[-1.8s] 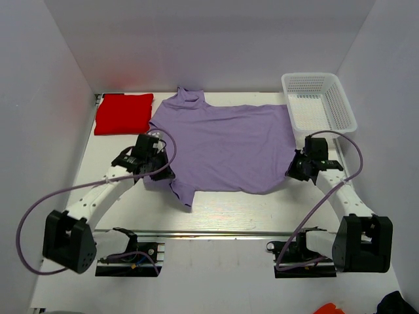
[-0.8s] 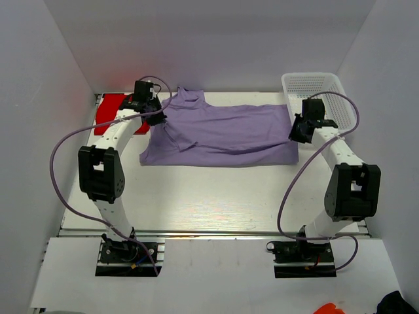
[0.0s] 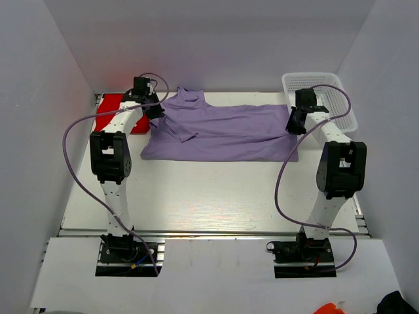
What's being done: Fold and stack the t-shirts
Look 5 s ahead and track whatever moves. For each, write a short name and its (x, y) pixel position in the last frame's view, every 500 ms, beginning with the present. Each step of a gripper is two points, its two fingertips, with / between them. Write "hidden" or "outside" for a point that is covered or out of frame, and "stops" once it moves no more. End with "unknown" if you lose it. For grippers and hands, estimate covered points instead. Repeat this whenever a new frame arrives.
purple t-shirt: (217, 131) (217, 131) (217, 131) (216, 134) (212, 155) (212, 163) stops
robot's left gripper: (162, 115)/(162, 115) (158, 108)/(174, 101) (161, 137)/(177, 130) (155, 148)/(171, 141) (138, 191)/(156, 181) (149, 172)/(167, 165) (160, 176)/(179, 173) (165, 171)/(178, 171) (168, 171)/(177, 172) (174, 171)/(174, 171) (181, 152)/(181, 152)
robot's right gripper: (292, 133)/(292, 133) (275, 127)/(293, 131) (263, 140)/(281, 142) (268, 149)/(286, 153) (268, 178)/(286, 183) (261, 174)/(279, 176) (262, 173)/(280, 175) (263, 173)/(281, 176) stops

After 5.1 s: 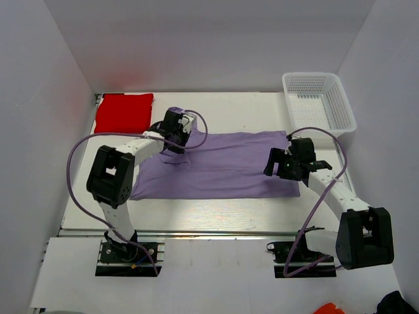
robot's left gripper: (183, 151)/(183, 151) (193, 144)/(194, 145) (177, 134)/(194, 141) (173, 155)/(191, 158) (171, 150)/(189, 152) (179, 132)/(196, 136) (175, 118)/(193, 122) (173, 152)/(190, 154) (172, 153)/(189, 154) (174, 141)/(191, 143) (180, 127)/(197, 130)

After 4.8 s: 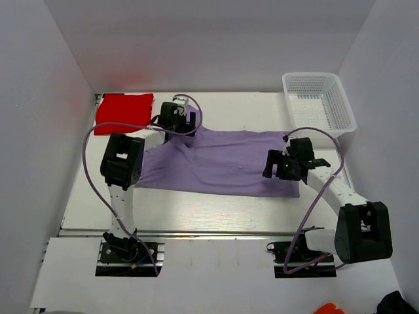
purple t-shirt: (216, 159) (216, 159) (216, 159) (213, 164) (209, 171) stops
robot's left gripper: (179, 128)/(196, 130) (180, 117)/(197, 121) (166, 160)/(184, 162) (151, 187)/(169, 179) (146, 206)/(163, 193) (153, 180)/(171, 170) (156, 154)/(174, 146) (155, 133)/(173, 125) (156, 126)/(167, 123) (163, 118)/(163, 118) (160, 118)/(160, 118)
robot's right gripper: (264, 174)/(282, 176) (264, 171)/(282, 173) (261, 170)/(279, 172) (259, 180)/(276, 184) (261, 184)/(279, 190) (259, 176)/(277, 180) (265, 165)/(283, 171) (264, 143)/(283, 147) (261, 136)/(280, 138) (261, 135)/(280, 138) (265, 133)/(283, 137)

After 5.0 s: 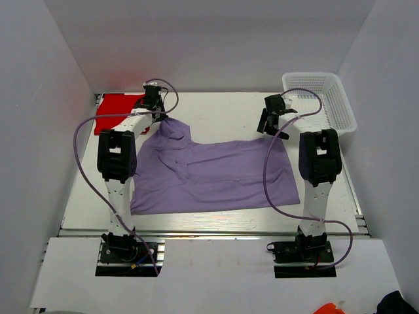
purple t-shirt: (208, 173) (208, 174) (210, 177) (212, 181) stops
robot's left gripper: (160, 118)/(160, 118) (156, 126)/(156, 126) (151, 146)/(151, 146) (145, 171)/(145, 171) (143, 186)/(143, 186) (142, 204)/(148, 198) (138, 185)/(155, 173) (145, 172)/(162, 162) (146, 166)/(159, 154) stops
robot's right gripper: (265, 133)/(282, 137) (271, 136)/(277, 138) (279, 143)/(279, 143) (284, 143)/(284, 143) (284, 150)/(284, 150) (289, 175)/(296, 178) (270, 160)/(290, 165) (195, 179)/(208, 166) (165, 183)/(175, 172) (174, 180)/(176, 179) (190, 184)/(190, 184)

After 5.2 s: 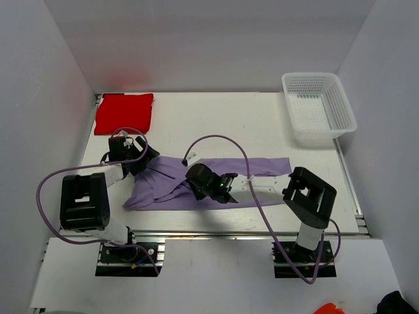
purple t-shirt: (211, 183) (211, 184) (212, 184) (212, 184) (212, 184) (212, 184) (212, 184) (212, 183) (206, 172) (200, 170) (202, 169)
robot's left gripper: (145, 166)/(158, 154) (145, 168)/(158, 157) (138, 178)/(153, 167) (153, 199)/(161, 194) (157, 198)/(157, 198) (148, 194)/(148, 194) (133, 202)/(149, 188) (149, 178)/(165, 166) (162, 146)/(177, 137) (201, 102)/(212, 100) (219, 101)/(231, 104)
robot's right gripper: (193, 190)/(194, 189) (181, 193)/(191, 185) (179, 178)/(188, 173) (202, 178)/(213, 174) (223, 175)/(235, 174) (229, 175)/(242, 174) (232, 171)/(251, 170) (250, 166)/(269, 169) (242, 169)/(259, 171) (205, 221)/(212, 208) (202, 225)/(207, 210)

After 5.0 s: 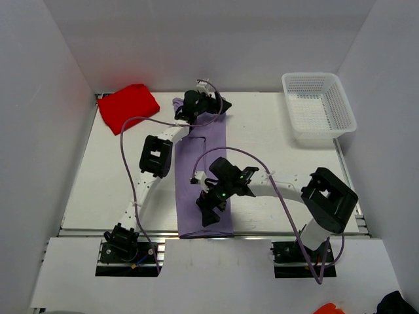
purple t-shirt: (202, 169) (202, 168) (202, 168) (202, 168) (202, 168) (202, 167) (202, 161) (201, 149) (200, 144) (200, 141) (200, 139)
robot's left gripper: (219, 102)/(231, 104) (208, 69)/(224, 72) (174, 176)/(191, 174) (171, 225)/(185, 224) (173, 236)/(185, 235) (184, 236)/(184, 236) (193, 217)/(193, 217) (186, 182)/(186, 182) (177, 153)/(177, 153) (178, 144)/(178, 144) (168, 127)/(184, 119)
robot's right gripper: (202, 225)/(207, 210) (203, 210)/(211, 193) (218, 218)/(232, 207) (225, 228)/(239, 222) (221, 226)/(233, 224) (224, 231)/(229, 230) (224, 218)/(224, 218) (223, 178)/(223, 178) (226, 151)/(226, 151) (222, 139)/(222, 139) (211, 117)/(226, 122)

